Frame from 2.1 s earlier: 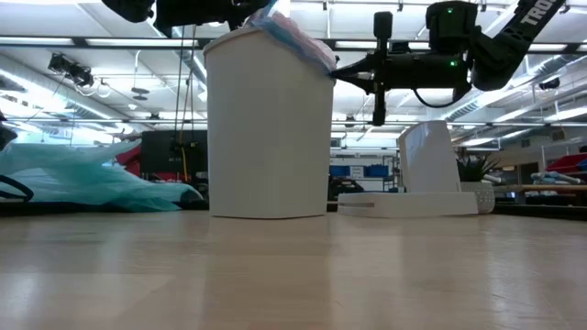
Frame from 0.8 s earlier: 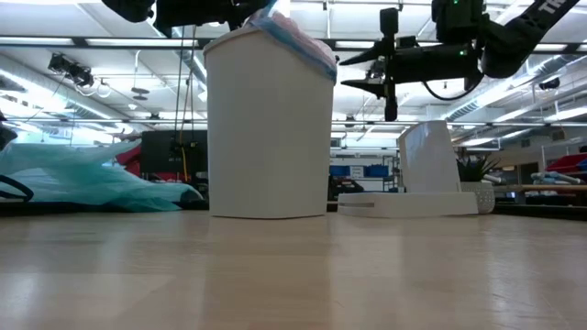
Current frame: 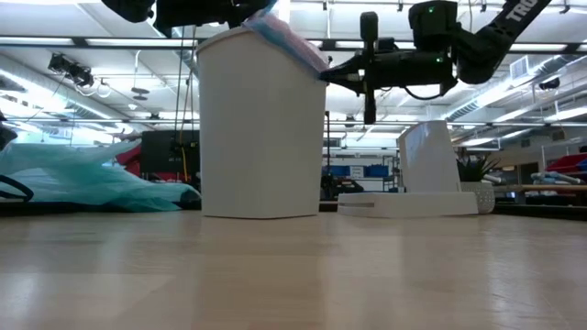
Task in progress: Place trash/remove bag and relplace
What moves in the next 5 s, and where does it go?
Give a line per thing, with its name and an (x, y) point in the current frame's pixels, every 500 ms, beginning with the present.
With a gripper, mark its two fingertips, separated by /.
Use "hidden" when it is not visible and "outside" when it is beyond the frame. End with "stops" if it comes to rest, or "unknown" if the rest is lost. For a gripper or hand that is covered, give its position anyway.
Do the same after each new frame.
robot's right gripper: (321, 73)/(322, 75) (332, 38)/(332, 38) outside outside outside outside outside outside outside outside outside

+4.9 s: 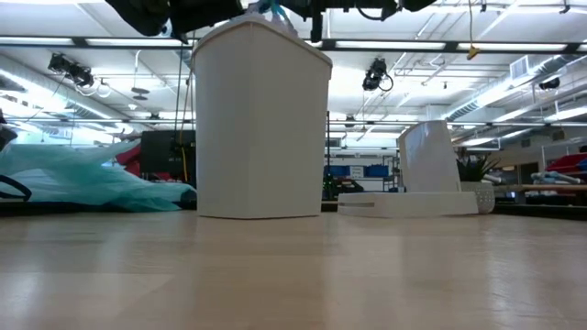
filled pink trash bag: (263, 102) (263, 102) (263, 102) (263, 101) (265, 84) (271, 50) (274, 27) (279, 16) (293, 6) (386, 8) (444, 42)
robot's left gripper: outside outside outside outside (263, 2)/outside (245, 34)/(240, 20) (239, 42)/(235, 28) (237, 41)/(232, 28) stops

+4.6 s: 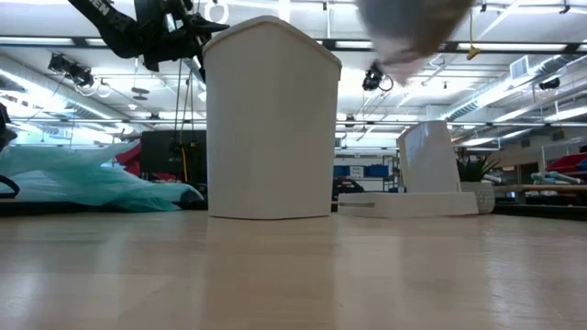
filled pink trash bag: (415, 9) (451, 50) (435, 97) (490, 133) (509, 143) (529, 153) (523, 151) stops
robot's left gripper: (235, 41)/(229, 26) (234, 40)/(229, 26) (232, 32)/(226, 17) (230, 25)/(224, 10) stops
robot's right gripper: outside outside outside outside outside outside (522, 105)/(529, 105) (570, 16)/outside outside (539, 2)/(562, 12) outside

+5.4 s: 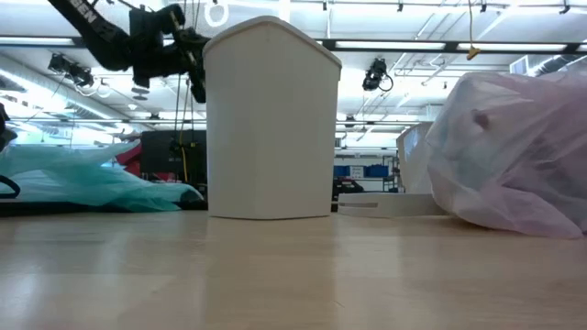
robot's left gripper: (229, 57)/(223, 41) (231, 56)/(224, 43) outside outside (52, 10)/(52, 9) (111, 37)/(113, 36) (153, 67)/(156, 64) (159, 94)/(170, 84) (149, 117)/(161, 115) (129, 134)/(139, 138) (135, 155)/(145, 160)
robot's right gripper: outside (444, 1)/(456, 12) (388, 49)/(397, 58) (312, 61)/(319, 73) (359, 89)/(364, 97) (368, 93)/(372, 100) (363, 90)/(367, 98) (358, 92)/(363, 99) (357, 92)/(362, 99) (355, 92)/(360, 98) (349, 85)/(354, 93)

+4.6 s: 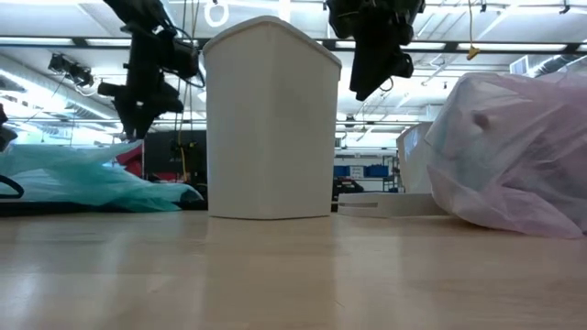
empty teal trash bag: (81, 176) (81, 176) (81, 176) (79, 175) (108, 151) (170, 100) (225, 41) (263, 12) (267, 7) (254, 7) (240, 6)
robot's left gripper: (130, 137)/(140, 141) (139, 161)/(149, 165) (156, 169)/(167, 173) (127, 198)/(134, 202) (153, 146)/(153, 146) (176, 60)/(176, 60) outside outside outside outside outside
robot's right gripper: (354, 90)/(358, 97) (350, 84)/(354, 92) (351, 79)/(355, 88) (350, 76)/(355, 85) (342, 71)/(347, 81) (380, 79)/(383, 86) (375, 41)/(380, 46) outside/(320, 6) outside outside outside

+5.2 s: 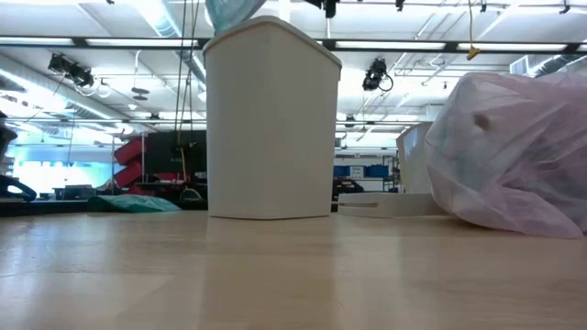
empty teal trash bag: (235, 6) (243, 4) (291, 1) (328, 1) (312, 5) (297, 8) (290, 19) (285, 31) (290, 36) (287, 37) (283, 39)
robot's left gripper: outside outside outside outside outside outside (243, 19)/(243, 18) (221, 22)/(221, 22) (222, 35)/(222, 29) outside outside

